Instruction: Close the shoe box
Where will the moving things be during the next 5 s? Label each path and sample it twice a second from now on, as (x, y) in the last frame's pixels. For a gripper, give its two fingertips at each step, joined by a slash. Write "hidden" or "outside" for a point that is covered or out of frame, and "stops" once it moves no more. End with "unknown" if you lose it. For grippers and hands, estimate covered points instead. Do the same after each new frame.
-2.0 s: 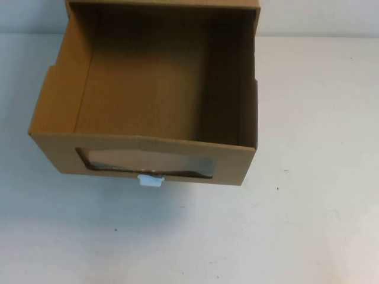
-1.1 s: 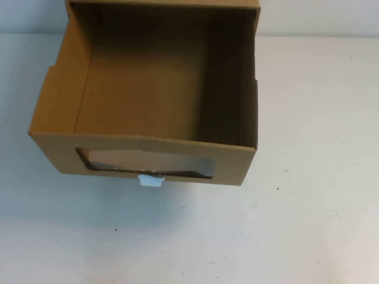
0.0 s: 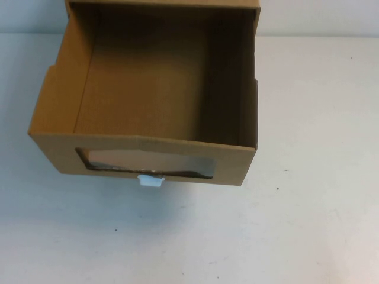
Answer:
robot's left gripper: outside outside (23, 60)/(23, 60) outside outside outside stops
robot's right gripper: outside outside outside outside outside outside outside (340, 181)/(340, 181) (184, 173)/(184, 173) (167, 141)/(167, 141) (165, 141)/(165, 140)

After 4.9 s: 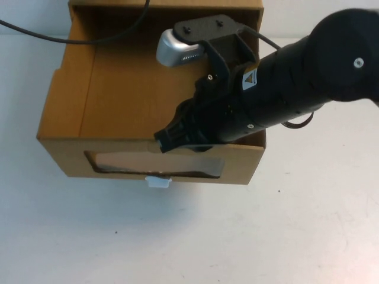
brown cardboard shoe box drawer: (158, 95) (158, 93) (163, 89) (161, 84) (162, 74) (165, 62) (166, 59) (167, 57) (168, 51) (169, 47) (169, 46)
robot's right gripper: (166, 136)/(167, 136) (184, 159)/(184, 159) (174, 155)/(174, 155) (164, 144)/(164, 144) (159, 106)/(160, 106) (160, 65)/(160, 65) (166, 74)/(166, 74) (189, 68)/(189, 68) (195, 46)/(195, 46) (191, 45)/(191, 45) (198, 28)/(198, 28)

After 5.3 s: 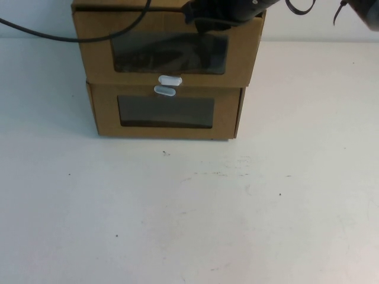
brown cardboard shoe box drawer: (169, 46) (169, 41) (170, 40) stops
robot's right gripper: (203, 26)/(203, 26) (196, 26)/(196, 26) (190, 31)/(190, 31) (205, 13)/(205, 13) (293, 3)/(293, 3) outside outside outside outside outside outside

